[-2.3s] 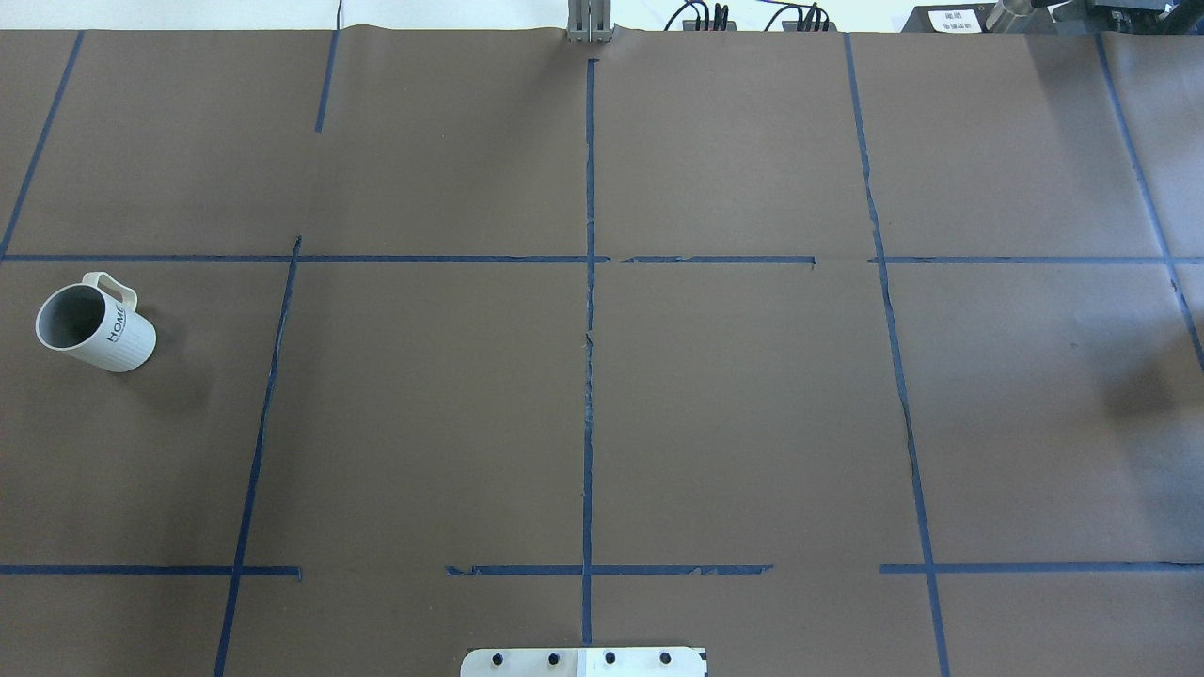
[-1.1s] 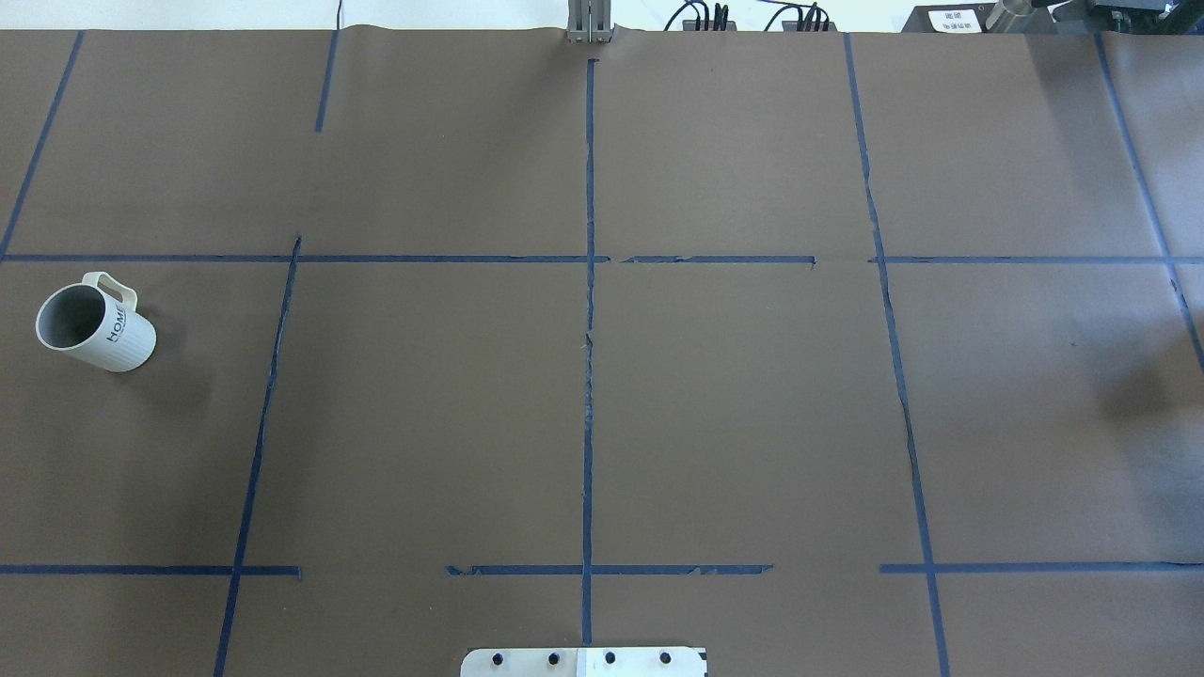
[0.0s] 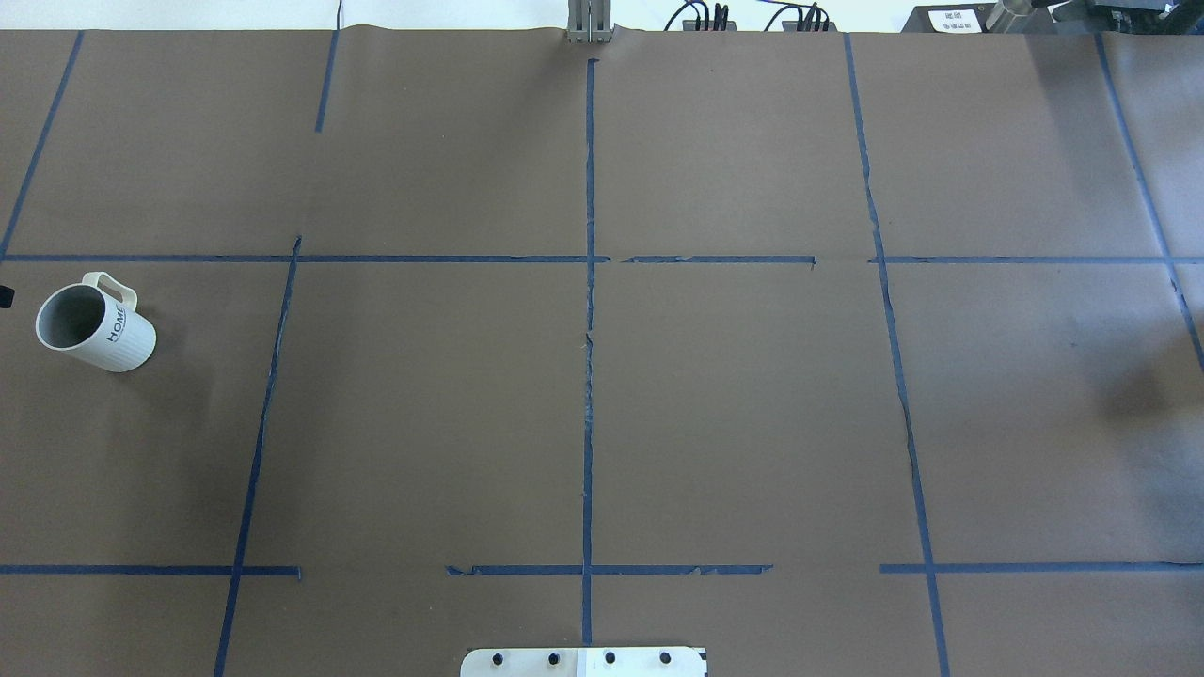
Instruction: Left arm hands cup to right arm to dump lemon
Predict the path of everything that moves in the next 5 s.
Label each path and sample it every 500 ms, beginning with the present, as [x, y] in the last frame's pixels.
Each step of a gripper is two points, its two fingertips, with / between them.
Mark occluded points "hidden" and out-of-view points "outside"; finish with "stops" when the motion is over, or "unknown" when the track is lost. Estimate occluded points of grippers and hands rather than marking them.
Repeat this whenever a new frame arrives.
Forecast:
white mug: [98, 323] [98, 323] [98, 323] [98, 323] [98, 323] [103, 317] [138, 277] [199, 231] [266, 188] [342, 175] [393, 161]
robot's left gripper: outside/[5, 300] outside/[34, 311] outside/[52, 317] [0, 319]/[71, 319] [41, 316]/[64, 315] [54, 313]/[57, 313] [79, 279]/[83, 279] [137, 225]/[140, 225] [212, 179]/[215, 179] [290, 168]/[293, 167] [348, 150]/[351, 149]
robot's right gripper: outside outside outside outside outside outside outside [1135, 218]/[1189, 185] [967, 170]/[1013, 133] [804, 153]/[860, 116] [699, 167]/[758, 128]

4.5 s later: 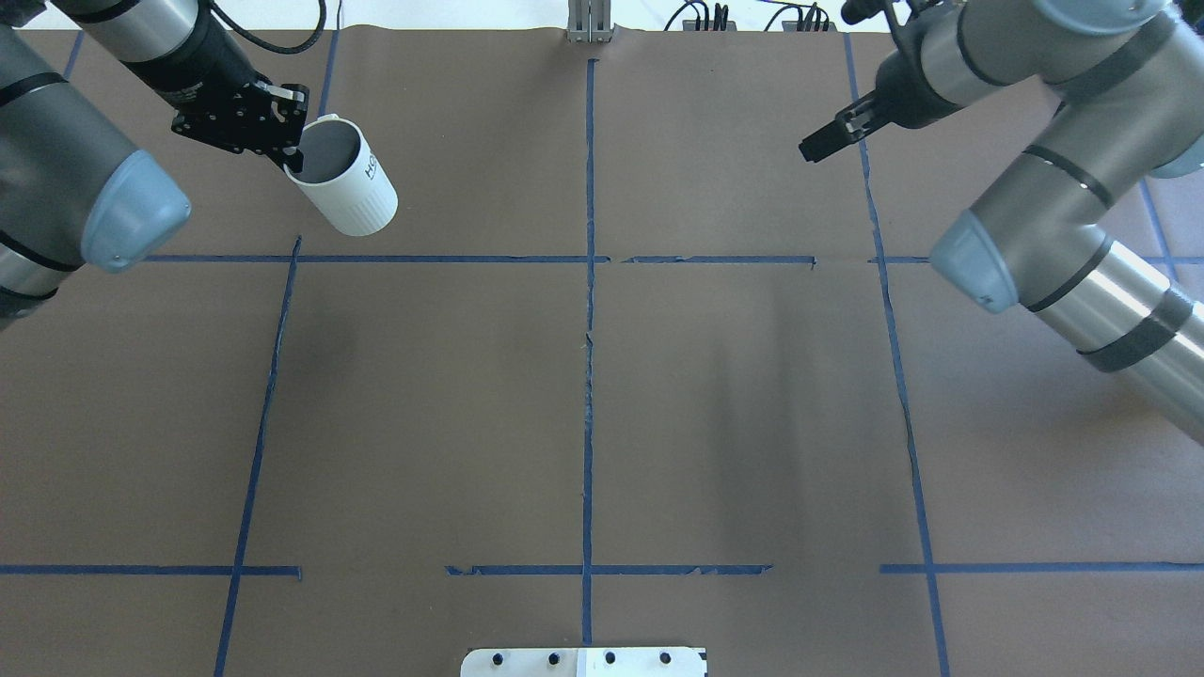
white mug: [342, 175] [394, 160] [435, 146] [473, 148] [526, 174] [547, 189] [558, 200] [570, 210] [578, 212] stops
robot's left gripper: [290, 168]/[294, 167] [349, 150]/[352, 149] [390, 137]/[393, 136] [429, 143]/[433, 142] [483, 177]/[486, 176] [507, 189]/[510, 188] [521, 208]/[524, 207] [529, 215]/[532, 214] [541, 218]/[544, 216] stops
robot's right gripper: [803, 153]/[859, 116] [698, 167]/[757, 129] [613, 217]/[675, 179] [565, 244]/[629, 203] [551, 255]/[615, 211] stops

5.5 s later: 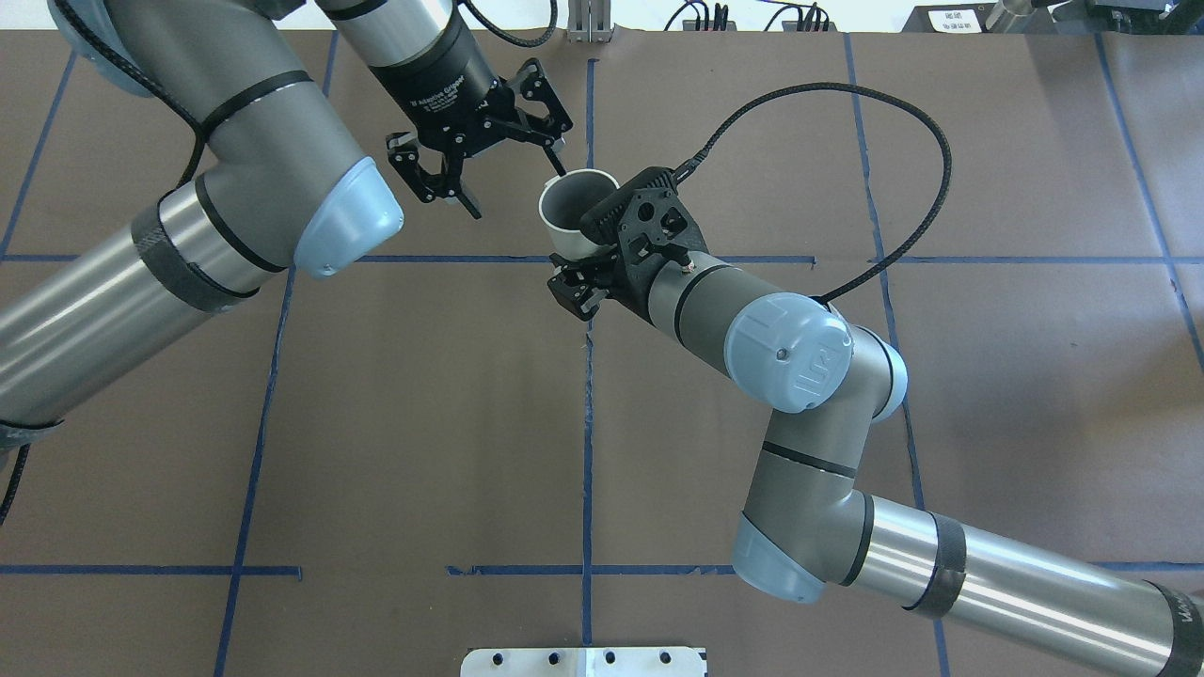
white mug: [579, 220] [590, 226] [626, 214] [825, 197] [946, 223] [1069, 262] [1170, 310] hidden hidden hidden hidden
robot's left gripper: [494, 213]/[558, 181] [383, 187]/[462, 153] [248, 190]/[323, 185] [117, 199]/[192, 208] [56, 204]/[135, 216] [43, 204]/[126, 216] [44, 204]/[127, 215] [46, 204]/[130, 215] stops
robot's right gripper: [555, 259]/[612, 218] [563, 267]/[619, 226] [634, 242]/[689, 205] [794, 228]/[854, 194] [937, 260]/[1001, 234] [1051, 297]/[1106, 282] [1191, 311]/outside outside outside outside outside

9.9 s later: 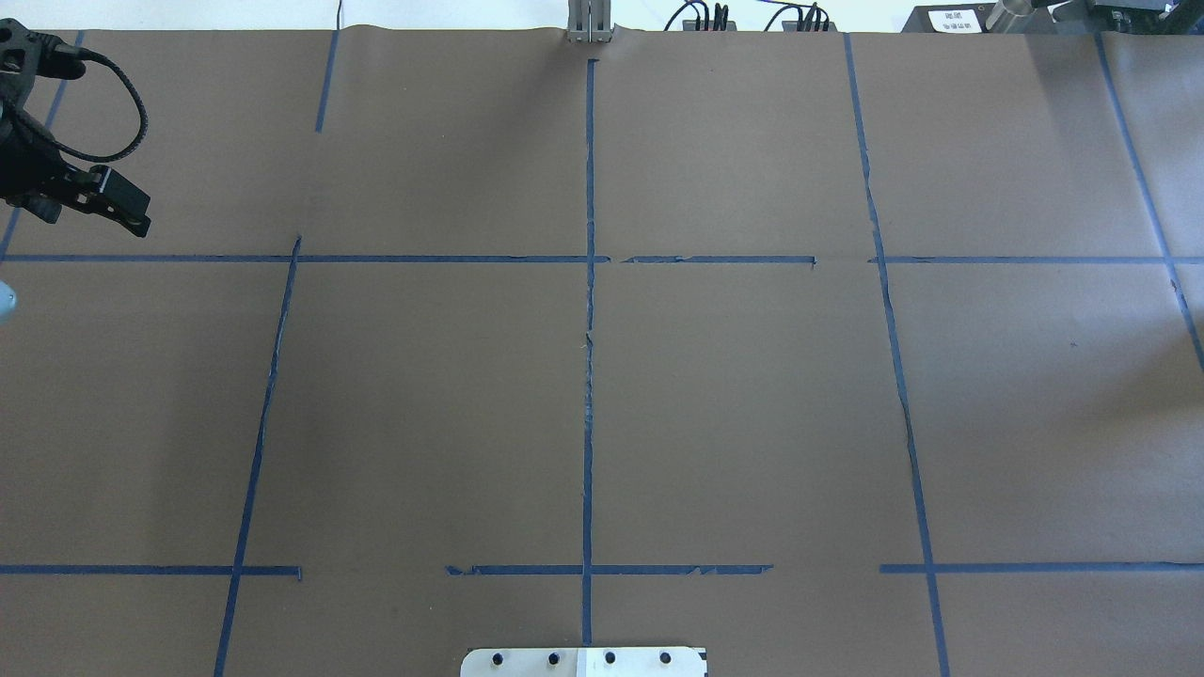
white mug: hidden hidden hidden [1110, 81] [977, 104] [763, 142] [646, 174] [566, 207] [529, 230] [519, 233] [513, 231]
robot's left gripper: [60, 216]/[143, 229] [58, 217]/[141, 230] [60, 218]/[143, 230] [69, 214]/[151, 228] [90, 213]/[172, 227] [133, 213]/[213, 224] [191, 207]/[273, 203] [288, 218]/[372, 196] [374, 223]/[457, 186] [419, 247]/[498, 202] [428, 259]/[507, 215]
robot's right gripper: outside outside outside [1159, 113]/outside [904, 116]/[964, 110] [715, 168]/[775, 147] [605, 207]/[665, 179] [540, 243]/[599, 205] [505, 267]/[564, 227] [499, 269]/[559, 228] [492, 265]/[553, 224]

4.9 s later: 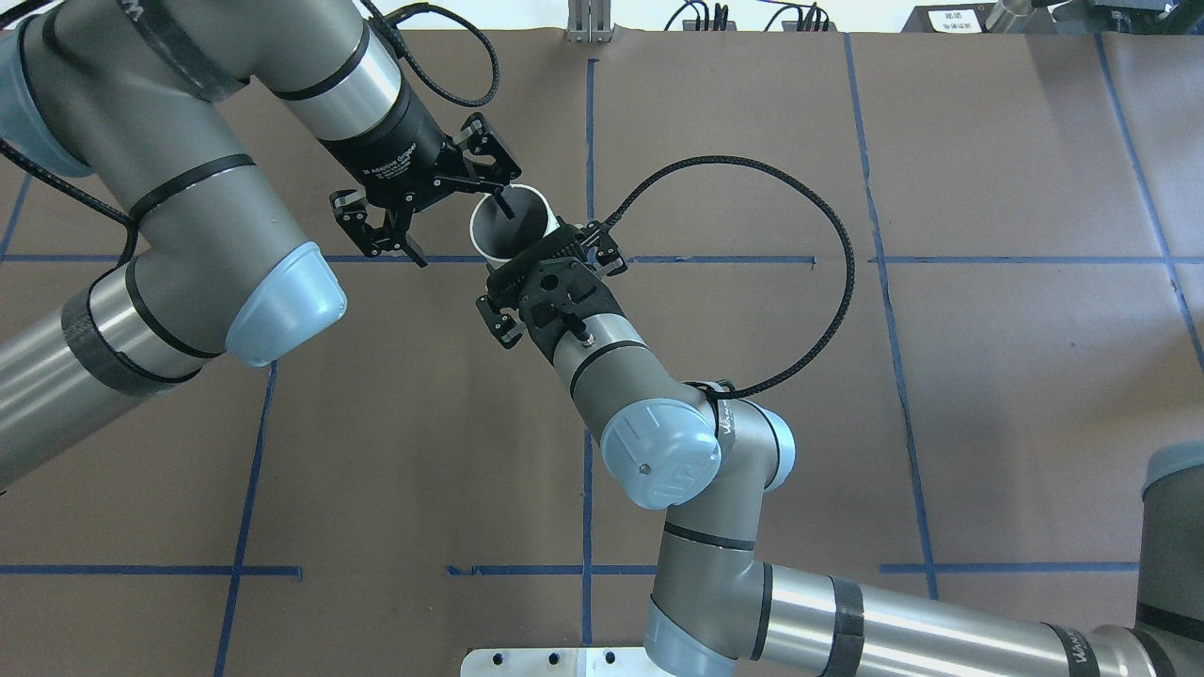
robot's left gripper: [428, 258]/[507, 214] [431, 263]/[510, 220] [448, 262]/[501, 233] [452, 263]/[499, 238] [455, 265]/[500, 241] [462, 260]/[494, 243] [465, 262]/[495, 246] [480, 257]/[483, 255] stops

